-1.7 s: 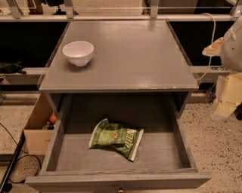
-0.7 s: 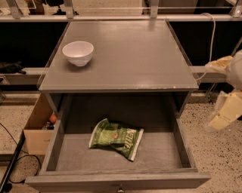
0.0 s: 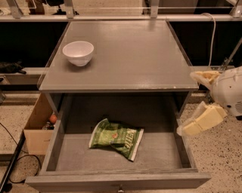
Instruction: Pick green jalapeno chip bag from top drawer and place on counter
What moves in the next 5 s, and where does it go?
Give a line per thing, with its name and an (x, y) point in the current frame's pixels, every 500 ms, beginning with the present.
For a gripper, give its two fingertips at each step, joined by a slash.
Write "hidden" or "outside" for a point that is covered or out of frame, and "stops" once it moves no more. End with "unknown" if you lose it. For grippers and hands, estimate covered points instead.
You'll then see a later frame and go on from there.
robot gripper: (191, 75)/(178, 132) (188, 74)/(174, 131) (168, 89)/(150, 145) (141, 110)/(115, 166) (125, 122)/(97, 177) (121, 124)/(93, 176) (124, 118)/(98, 164) (132, 114)/(107, 155) (133, 116)/(109, 155) (132, 119)/(109, 156) (130, 122)/(108, 158)

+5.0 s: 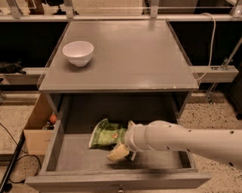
green jalapeno chip bag: (116, 139) (116, 139) (115, 139) (116, 138) (116, 137) (120, 136) (127, 132) (135, 126) (142, 113) (145, 106) (144, 83)
robot gripper: (130, 122)/(108, 158) (125, 125)/(108, 152) (119, 128)/(108, 146) (115, 132)/(111, 140) (116, 132)/(112, 139) (120, 131)/(116, 138) (127, 127)/(124, 133) (136, 120)/(132, 127) (143, 106)/(139, 114) (147, 98)/(143, 107) (147, 76)/(142, 85)

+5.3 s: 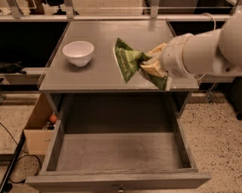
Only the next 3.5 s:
green jalapeno chip bag: (142, 64) (134, 49) (128, 44) (130, 48) (132, 58) (131, 58) (130, 58) (130, 62)
robot gripper: (146, 56)/(140, 65) (138, 42)/(133, 51) (131, 36)/(127, 44) (133, 40)/(129, 48) (134, 51)/(130, 58) (133, 51)/(130, 58) (133, 51)/(129, 58) (140, 40)/(127, 72)

